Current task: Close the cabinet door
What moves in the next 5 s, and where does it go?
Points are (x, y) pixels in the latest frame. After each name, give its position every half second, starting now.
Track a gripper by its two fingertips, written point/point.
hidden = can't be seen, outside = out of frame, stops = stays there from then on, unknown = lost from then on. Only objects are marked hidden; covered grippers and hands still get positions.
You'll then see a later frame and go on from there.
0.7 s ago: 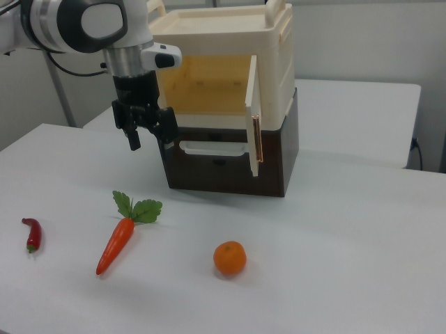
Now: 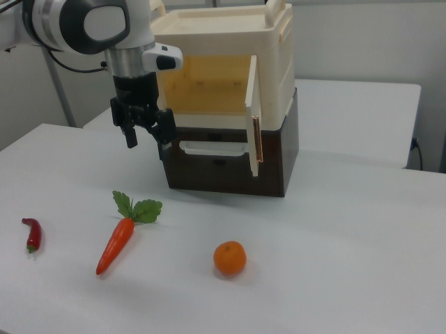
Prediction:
cream cabinet door: (254, 113) (254, 113) (254, 113) (254, 113) (254, 113) (254, 113) (254, 113) (239, 108) (223, 102) (208, 96) (209, 92)
gripper: (164, 159)/(135, 148) (164, 158)/(134, 148) (156, 159)/(142, 154) (155, 165)/(154, 164) (222, 181)/(221, 181) (295, 158)/(293, 159) (288, 146)/(287, 147) (254, 141)/(253, 142) (200, 122)/(198, 123) (173, 115)/(169, 116) (166, 102)/(162, 102)

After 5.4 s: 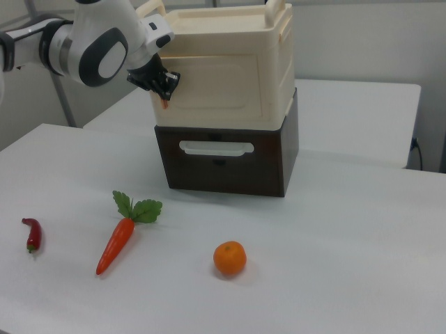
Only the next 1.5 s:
gripper: (170, 97)/(166, 97) (175, 94)/(170, 94) (163, 129)/(158, 128) (140, 152)/(135, 150)

